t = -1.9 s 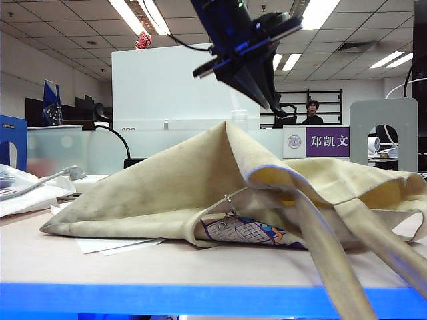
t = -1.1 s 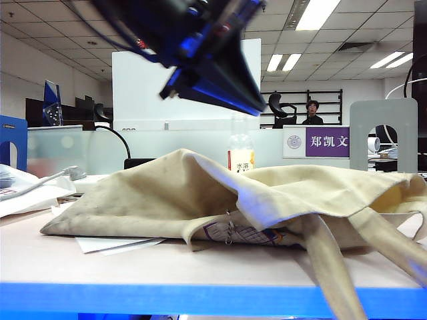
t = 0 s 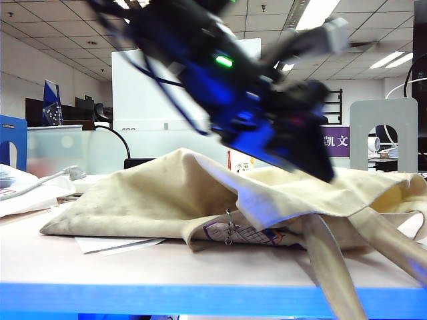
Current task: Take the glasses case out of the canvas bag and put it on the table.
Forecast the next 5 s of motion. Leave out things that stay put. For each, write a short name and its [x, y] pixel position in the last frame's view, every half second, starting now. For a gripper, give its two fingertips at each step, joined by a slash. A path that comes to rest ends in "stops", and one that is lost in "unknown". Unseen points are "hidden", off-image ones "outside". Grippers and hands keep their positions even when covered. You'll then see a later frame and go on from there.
beige canvas tote bag: [246, 201] [245, 204] [245, 204] [243, 201] [235, 193] [235, 193] [233, 168] [239, 134] [261, 119] [247, 119] [241, 105]
white paper sheets: [173, 230] [172, 230] [173, 231] [173, 230] [170, 228] [170, 228] [174, 230] [187, 236] [210, 244] [199, 250] [207, 253]
robot's left gripper: [297, 165]/[335, 175] [311, 213]/[351, 231] [340, 172]/[348, 174] [318, 202]/[374, 239] [270, 167]/[306, 205] [288, 150]/[329, 183] [251, 187]/[253, 190] outside [266, 2]/outside outside outside
robot's right gripper: outside outside outside outside outside outside outside outside outside outside/[350, 7] outside

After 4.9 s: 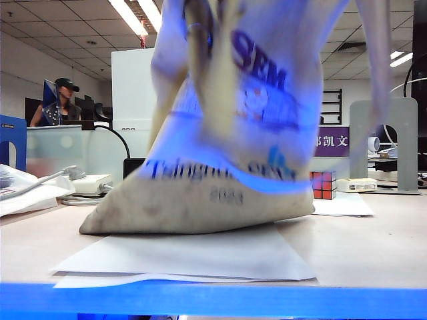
beige canvas tote bag: [230, 117] [267, 77] [240, 35] [187, 3] hidden hidden hidden hidden hidden hidden hidden
white paper sheets: [193, 253] [239, 252] [257, 251] stops
robot's left gripper: outside outside [137, 78]/[168, 60] [114, 44]/[130, 13] outside outside outside outside outside outside outside

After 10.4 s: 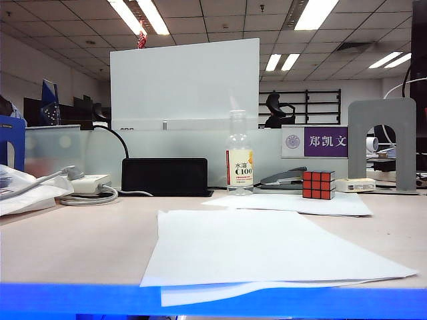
beige canvas tote bag: hidden hidden hidden hidden hidden hidden hidden hidden [173, 47] [121, 81] [146, 103]
white paper sheets: [256, 251] [256, 251] [256, 251] [256, 251] [256, 251] [256, 251] [256, 251] [256, 251] [256, 251] [226, 249] [222, 249]

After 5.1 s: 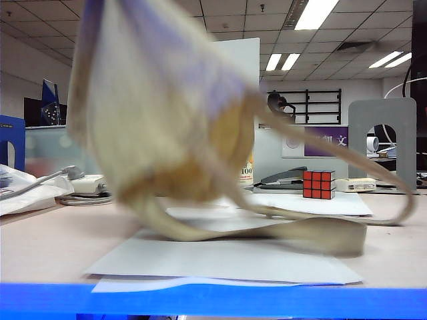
beige canvas tote bag: [159, 107] [142, 105] [126, 102] [117, 89] [119, 62] [144, 70] [132, 98] [96, 84] [118, 86] [115, 81] [81, 69]
blue glasses case: hidden hidden hidden hidden hidden hidden [170, 174] [107, 177] [140, 177] [163, 182] [175, 193]
white pen: hidden hidden hidden hidden hidden hidden [119, 201] hidden hidden hidden [129, 199]

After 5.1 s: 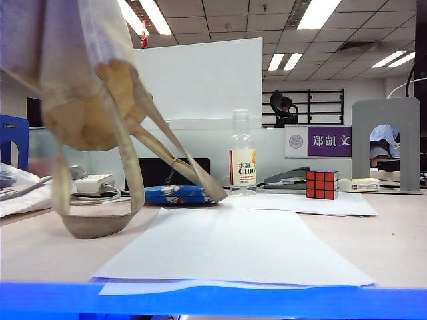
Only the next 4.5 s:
beige canvas tote bag: [73, 67] [17, 67] hidden [74, 103] [61, 108] [40, 104] [39, 107] [67, 97] [84, 123] [79, 131]
white paper sheets: [231, 249] [231, 249] [234, 250] [239, 251] [241, 251] [248, 253] stops

